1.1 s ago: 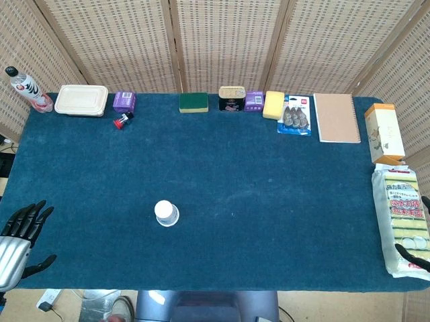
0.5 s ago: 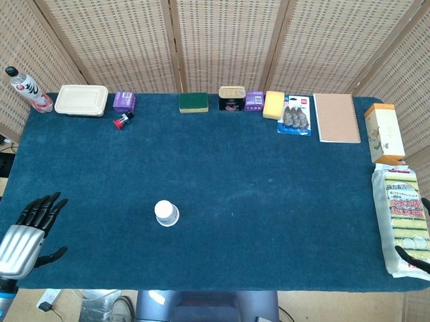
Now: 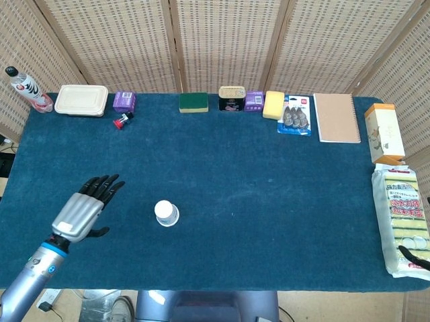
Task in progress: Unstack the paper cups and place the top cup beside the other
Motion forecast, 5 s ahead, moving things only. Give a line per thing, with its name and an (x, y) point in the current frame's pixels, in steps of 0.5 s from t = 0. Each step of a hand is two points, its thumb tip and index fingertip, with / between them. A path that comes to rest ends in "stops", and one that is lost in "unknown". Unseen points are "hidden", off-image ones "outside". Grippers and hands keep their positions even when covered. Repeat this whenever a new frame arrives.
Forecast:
white paper cup: (167, 213) (167, 213) (167, 213) (166, 213) (163, 213) (159, 213) (159, 215) (160, 215) (141, 208) (130, 211) (136, 215)
left robot hand: (109, 229)/(125, 182) (138, 225)/(154, 188) (153, 224)/(167, 193) (159, 223)/(169, 199) (156, 222)/(165, 201) (150, 222)/(159, 201) (152, 223)/(160, 203) (154, 224)/(161, 203) (133, 219)/(140, 195) (122, 220)/(129, 198) (128, 223)/(135, 203)

